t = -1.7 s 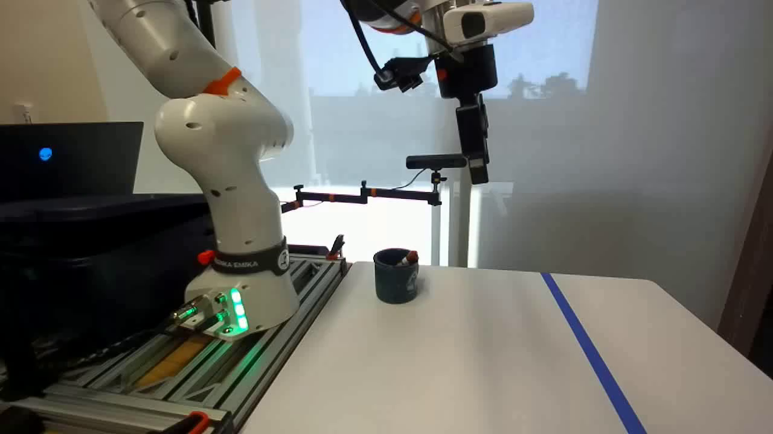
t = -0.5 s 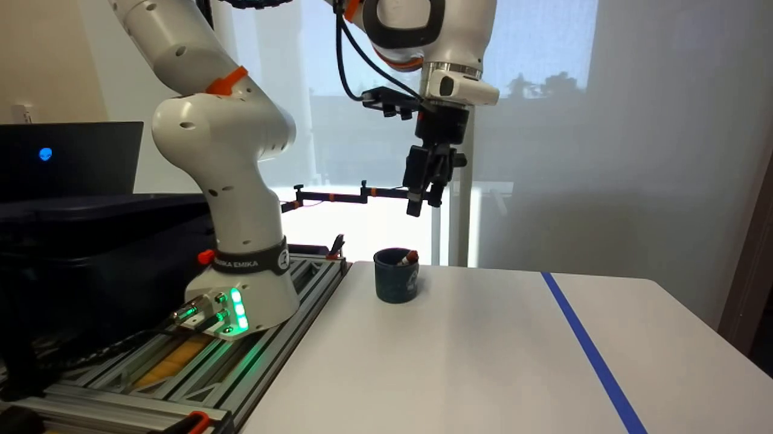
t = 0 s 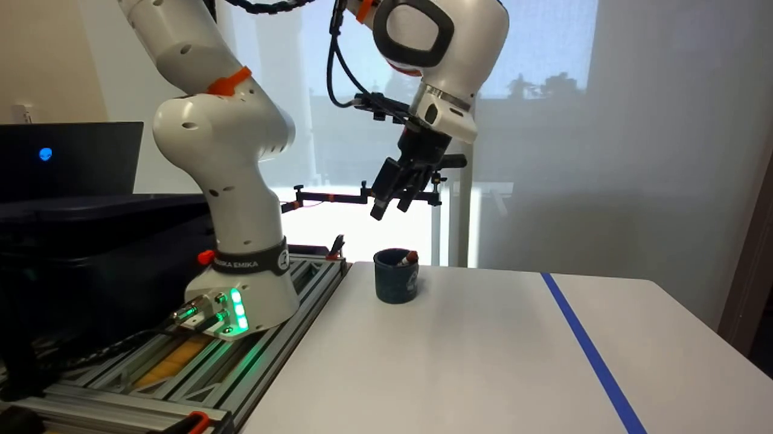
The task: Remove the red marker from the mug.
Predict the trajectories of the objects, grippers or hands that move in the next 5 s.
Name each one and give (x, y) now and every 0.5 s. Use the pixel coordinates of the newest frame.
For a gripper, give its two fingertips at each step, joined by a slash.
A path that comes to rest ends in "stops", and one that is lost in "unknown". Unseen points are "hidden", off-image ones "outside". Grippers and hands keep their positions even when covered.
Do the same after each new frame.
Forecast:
gripper: (376, 219)/(399, 212) (366, 217)/(393, 207) (392, 227)/(419, 213) (392, 229)/(419, 215) (393, 236)/(419, 221) (391, 244)/(411, 225) (390, 256)/(410, 236) (403, 263)/(419, 246) (407, 260)/(424, 242) stops

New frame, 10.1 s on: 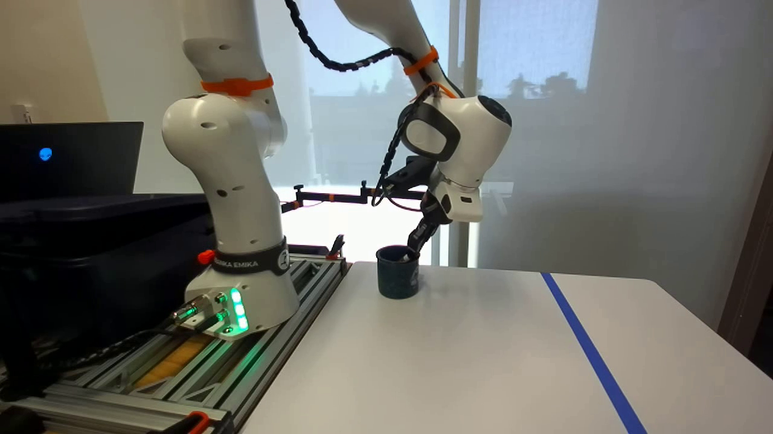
red marker: (400, 264) (396, 259) (398, 248) (413, 238) (438, 238) (458, 261) (457, 280) (459, 291) (467, 299) (472, 302) (473, 300)
gripper: (410, 256)/(414, 252) (402, 251)/(407, 247) (405, 237)/(410, 234) (424, 229)/(430, 227) (446, 228)/(452, 227) (469, 253)/(475, 250) (464, 280)/(470, 276) (470, 297)/(476, 292) (480, 309)/(489, 298) (478, 312)/(490, 287) (481, 313)/(486, 287)

